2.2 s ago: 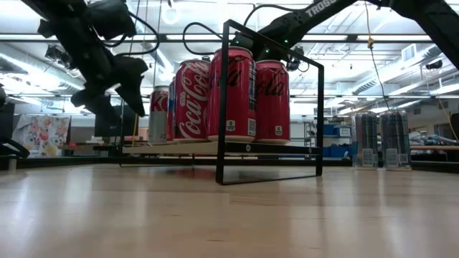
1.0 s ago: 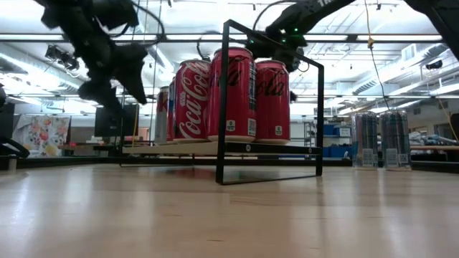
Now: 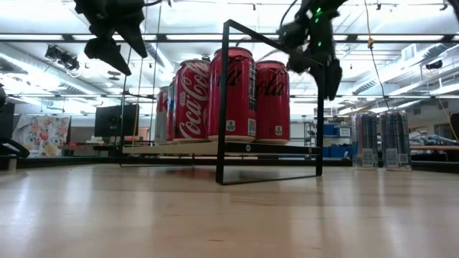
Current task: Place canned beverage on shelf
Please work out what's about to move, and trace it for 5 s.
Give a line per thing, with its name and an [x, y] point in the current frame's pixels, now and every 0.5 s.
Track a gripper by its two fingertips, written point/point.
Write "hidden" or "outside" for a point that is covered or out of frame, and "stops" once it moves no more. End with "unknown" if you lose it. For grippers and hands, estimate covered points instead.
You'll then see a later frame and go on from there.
slim blue and silver can: [364, 140] [364, 140] [364, 140] [364, 140] [362, 140] [359, 140] [359, 140] [348, 132] [335, 121] [315, 97] [291, 63]
robot's left gripper: [131, 76]/[146, 58] [132, 74]/[146, 57] [132, 75]/[146, 57] [132, 75]/[146, 57] [144, 67]/[154, 44] [143, 69]/[152, 46] [142, 69]/[152, 46] [142, 69]/[152, 46] [145, 68]/[155, 45] [190, 50]/[197, 22] [220, 48]/[228, 33]
robot's right gripper: [325, 99]/[332, 100] [339, 97]/[347, 99] [361, 117]/[366, 118] [363, 130]/[366, 129] [343, 117]/[344, 118] [342, 110]/[347, 113] [350, 119]/[357, 120] [351, 137]/[361, 137] [344, 132]/[352, 133] [292, 74]/[301, 82] [270, 40]/[279, 53]

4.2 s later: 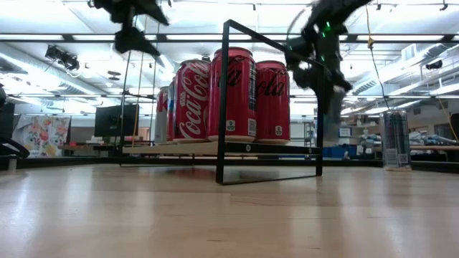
slim blue and silver can: [330, 117] [305, 83] [281, 49] [271, 35] [272, 34] [273, 33] [272, 32] [263, 31] [223, 35] [184, 38] [167, 36]
robot's left gripper: [161, 56]/[168, 26] [204, 56]/[210, 32] [235, 44]/[244, 30] [260, 46]/[268, 28] [262, 48]/[270, 31] [263, 46]/[269, 32] [264, 44]/[271, 30] [258, 45]/[266, 32] [213, 28]/[220, 16] [170, 40]/[178, 28] [159, 67]/[169, 56]
robot's right gripper: [325, 114]/[334, 117] [278, 57]/[288, 67] [265, 35]/[274, 50] [264, 28]/[271, 44] [268, 23]/[271, 38] [269, 21]/[269, 35] [266, 16]/[268, 34] outside/[283, 14] outside outside/[290, 2] outside/[283, 2]

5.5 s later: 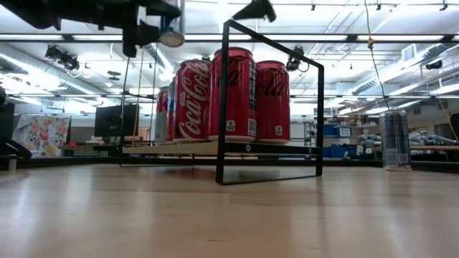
slim blue and silver can: [172, 14] [202, 16] [204, 16] [178, 33] [153, 50] [141, 77] [137, 92] [141, 102] [144, 112] [148, 116] [151, 116]
robot's left gripper: [174, 32]/[180, 13] [202, 33]/[210, 17] [204, 34]/[213, 18] [179, 39]/[190, 27] [151, 65]/[162, 57] [139, 92]/[150, 85] [136, 108]/[145, 102] [140, 109]/[149, 103] [144, 126]/[154, 120] [147, 133]/[157, 127] [152, 134]/[162, 128]
robot's right gripper: outside/[233, 17] [205, 10]/[220, 30] [204, 7]/[219, 28] [237, 6]/[250, 22] [249, 9]/[262, 24] [250, 4]/[261, 22] outside/[262, 19] outside/[258, 13] outside/[257, 10] stops

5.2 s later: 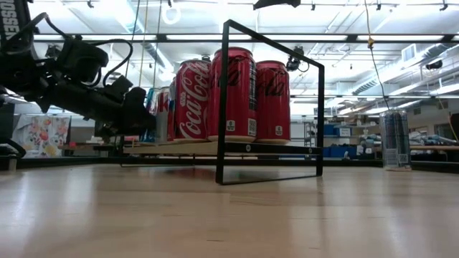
robot's left gripper: [152, 134]/[162, 128] [151, 138]/[163, 130] [150, 131]/[163, 124] [150, 116]/[163, 110] [150, 96]/[162, 87] [162, 72]/[173, 61] [177, 54]/[189, 43] [174, 34]/[186, 19] [168, 32]/[179, 16] stops
robot's right gripper: outside/[256, 8] outside/[256, 7] outside/[256, 7] outside/[256, 7] outside/[255, 5] [273, 21]/[284, 37] [333, 86]/[346, 90] [361, 108]/[378, 107] [377, 118]/[399, 114] [367, 108]/[391, 108] [379, 103]/[405, 101]

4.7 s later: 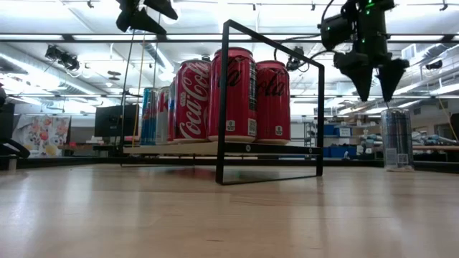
slim blue and silver can: [397, 140] [397, 140] [397, 140] [388, 132] [351, 99] [297, 54] [259, 25] [231, 2] [221, 0] stops
robot's left gripper: [167, 34]/[178, 19] [167, 33]/[178, 18] [167, 34]/[179, 18] [167, 34]/[179, 18] [191, 28]/outside [188, 31]/[192, 2] [188, 29]/[191, 2] [212, 9]/outside [225, 13]/outside [225, 7]/outside [224, 9]/outside
robot's right gripper: [365, 102]/[388, 101] [383, 110]/[411, 109] [382, 135]/[411, 133] [388, 142]/[410, 141] [344, 97]/[357, 102] [284, 64]/[293, 72] [243, 15]/[247, 29] outside/[238, 0] outside outside outside

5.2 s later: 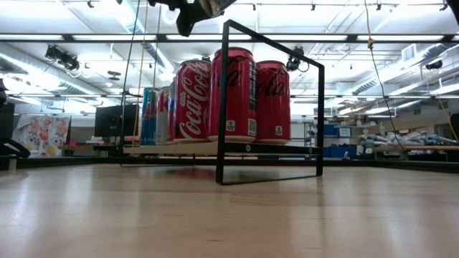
robot's left gripper: [224, 11]/outside [215, 20]/[221, 8] [201, 8]/[209, 15] outside/[210, 1] outside outside outside outside outside [160, 0]/outside outside
robot's right gripper: outside outside outside outside outside outside outside outside outside outside/[233, 8] outside/[221, 14]

